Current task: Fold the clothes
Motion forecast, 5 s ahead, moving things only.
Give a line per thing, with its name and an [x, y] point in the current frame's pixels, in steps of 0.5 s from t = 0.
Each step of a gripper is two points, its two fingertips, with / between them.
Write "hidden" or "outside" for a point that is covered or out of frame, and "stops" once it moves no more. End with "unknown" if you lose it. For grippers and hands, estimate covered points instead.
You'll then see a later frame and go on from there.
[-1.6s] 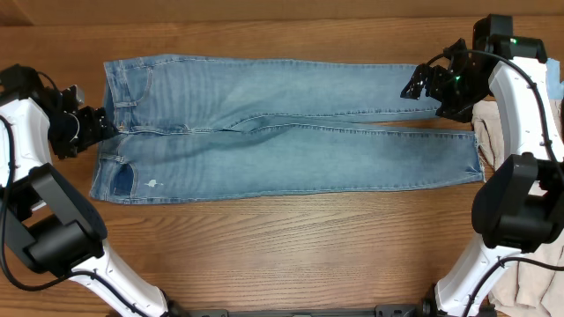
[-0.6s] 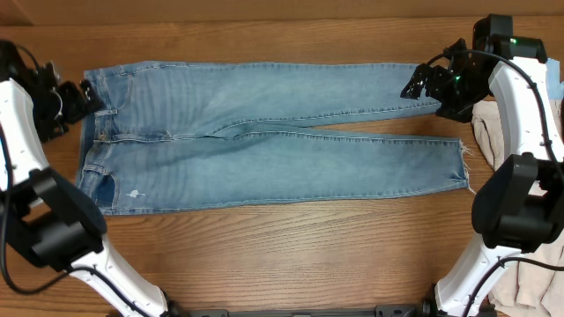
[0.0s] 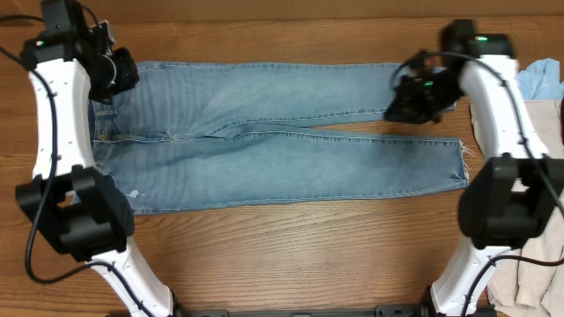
robot's left gripper: [131, 82]/[134, 80] [144, 125]/[145, 124] [144, 124]/[144, 124] [136, 111]/[136, 111] [134, 102]/[134, 102] [153, 116]/[153, 116] [149, 104]/[149, 104] [115, 66]/[132, 59] [107, 120]/[131, 109] [156, 192]/[177, 183] [152, 199]/[187, 182]
robot's right gripper: [383, 118]/[385, 118] [266, 177]/[266, 177] [253, 164]/[253, 164] [267, 181]/[267, 181] [268, 183]/[268, 183] [242, 160]/[242, 160] [250, 187]/[250, 187] [270, 154]/[286, 154] [465, 128]/[495, 150] [454, 184]/[474, 213] [449, 187]/[469, 221]

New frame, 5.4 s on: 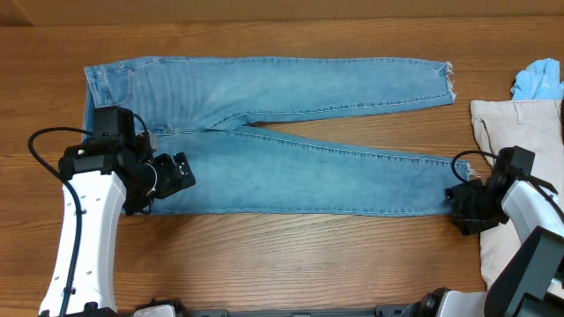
blue jeans: [256, 138] [256, 138] [256, 137] [256, 137] [255, 140] [250, 155] [244, 148] [235, 127] stops
robot's left gripper: [154, 198]/[193, 178] [152, 201]/[192, 180] [121, 235]/[138, 196] [115, 229]/[130, 194] [123, 205]/[123, 204] [127, 233]/[128, 232] [110, 204]/[111, 203] [87, 159]/[88, 159] [88, 145]/[89, 145] [92, 139]/[93, 138] [93, 139]/[95, 136]
robot's right gripper: [446, 200]/[456, 224] [451, 207]/[452, 209] [454, 201]/[454, 201] [455, 201]/[455, 201] [456, 201]/[456, 201] [475, 174]/[475, 174] [463, 84]/[463, 84] [445, 40]/[445, 40] [437, 45]/[437, 45] [433, 61]/[433, 61] [424, 53]/[424, 53]

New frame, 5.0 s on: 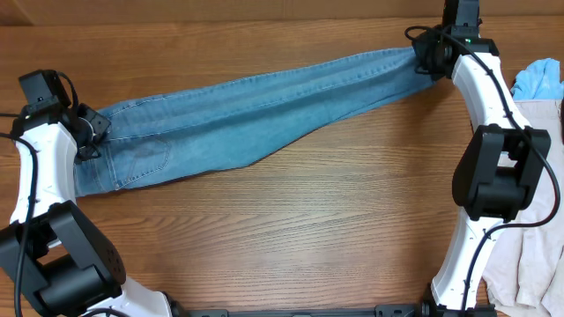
blue jeans: [232, 126] [232, 126] [232, 125] [232, 125] [239, 134] [249, 145] stops
robot's left gripper: [93, 139]/[95, 136] [74, 114]/[94, 91] [151, 127]/[151, 127] [150, 129]/[150, 129] [153, 135]/[153, 135] [155, 146]/[174, 133] [134, 119]/[146, 96] [96, 161]/[110, 124] [75, 142]/[100, 107] [146, 131]/[164, 107] [137, 136]/[144, 129]
robot's right gripper: [424, 52]/[424, 52] [390, 27]/[409, 42] [407, 56]/[407, 56] [401, 76]/[401, 76] [425, 127]/[425, 127] [410, 133]/[413, 134] [377, 111]/[407, 119] [286, 102]/[310, 93] [200, 134]/[224, 105] [413, 91]/[445, 99] [442, 110]/[448, 113]

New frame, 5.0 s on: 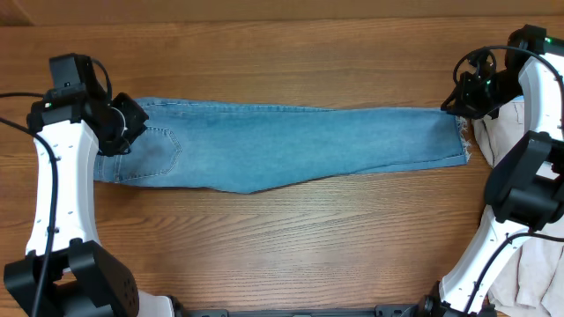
robot's left gripper: [140, 130]/[143, 127] [111, 178]/[131, 150] [78, 242]/[99, 200] [112, 89]/[135, 79] [140, 121]/[150, 109] [133, 128]/[147, 92] [142, 136]/[150, 111] [138, 112]/[141, 102] [139, 122]/[143, 112] [139, 124]/[142, 114] [139, 112]/[139, 112]
robot's right gripper: [441, 109]/[446, 112] [342, 89]/[362, 87] [167, 136]/[192, 103] [356, 100]/[392, 102] [399, 99]/[435, 109] stops

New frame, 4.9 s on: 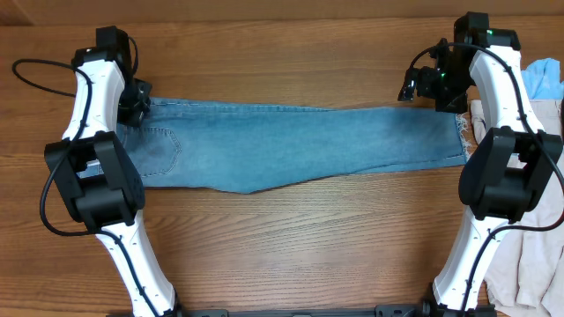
blue jeans: [249, 145] [247, 141] [246, 143] [246, 144] [246, 144] [246, 144] [248, 144] [261, 143] [273, 141] stops
robot's left gripper: [140, 117]/[140, 117] [135, 98]/[135, 98] [124, 106]/[147, 74] [118, 105]/[153, 74] stops
robot's right gripper: [399, 99]/[435, 109] [399, 99]/[435, 109] [399, 99]/[435, 109] [399, 99]/[435, 108] [456, 123]/[488, 139] [438, 140]/[462, 151] [444, 147]/[445, 147] [486, 97]/[486, 97] [379, 92]/[379, 92] [334, 115]/[334, 115] [300, 131]/[300, 131]

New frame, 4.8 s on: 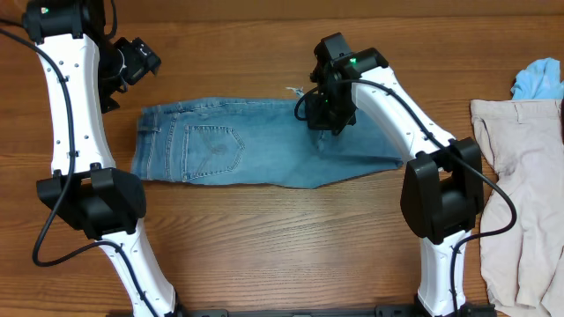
robot's right gripper: [314, 128]/[314, 128] [293, 129]/[293, 129] [266, 132]/[288, 133] [276, 137]/[276, 137] [286, 162]/[286, 162] [272, 116]/[272, 116] [279, 104]/[290, 106] [413, 86]/[444, 104] stops

